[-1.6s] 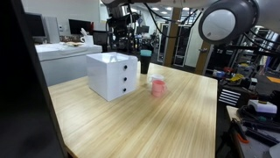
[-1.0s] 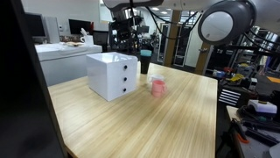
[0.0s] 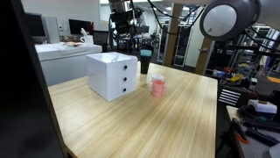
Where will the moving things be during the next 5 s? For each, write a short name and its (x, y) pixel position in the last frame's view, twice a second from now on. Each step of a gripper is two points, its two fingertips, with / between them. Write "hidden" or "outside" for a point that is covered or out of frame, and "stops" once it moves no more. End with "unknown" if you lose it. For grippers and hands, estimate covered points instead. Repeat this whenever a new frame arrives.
gripper: (133, 42)/(119, 45) (127, 51)/(113, 55) (129, 45)/(115, 48) (132, 46)/(118, 50) (132, 47)/(118, 50) (132, 45)/(118, 49) (130, 44)/(116, 47) (130, 34)/(115, 36) (133, 24)/(117, 24) (137, 17)/(122, 17) (139, 13)/(124, 11)

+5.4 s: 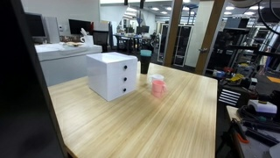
gripper: (142, 8)/(127, 5) (148, 2)/outside outside outside outside outside outside outside outside outside outside

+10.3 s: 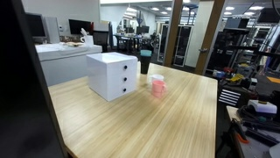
gripper: outside outside outside outside outside outside (206, 10)/outside (191, 32)/(202, 21) (185, 40)/(197, 34) (185, 40)/(197, 34) (180, 42)/(190, 36)

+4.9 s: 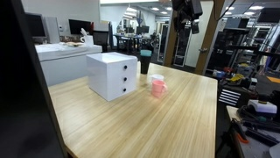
gripper: (183, 41)/(195, 34) (166, 45)/(172, 43) (148, 42)/(151, 42) (139, 43)/(140, 45) (137, 44)/(137, 46) (137, 50)/(137, 53) (135, 58)/(135, 62) (134, 66)/(134, 71) (133, 68)/(132, 72) (134, 69)/(134, 70) (135, 66)/(135, 67)

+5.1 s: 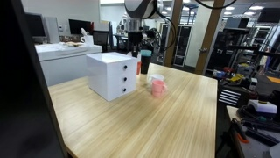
orange cup: (135, 68) (134, 56) (136, 42) (145, 38) (146, 41) (148, 44) (148, 44) (147, 42) (146, 45) (146, 49) (145, 53)
white mug: (134, 57) (134, 45) (138, 31) (146, 28) (148, 31) (149, 34) (149, 35) (148, 33) (147, 36) (146, 40) (146, 44)
gripper: (135, 65)/(135, 65) (134, 53)/(134, 54) (136, 37)/(136, 37) (145, 35)/(145, 35) (148, 39)/(148, 40) (149, 42)/(148, 42) (148, 42)/(148, 42) (146, 39)/(146, 39) (146, 41)/(146, 42) (145, 46)/(145, 46) (145, 49)/(144, 49)

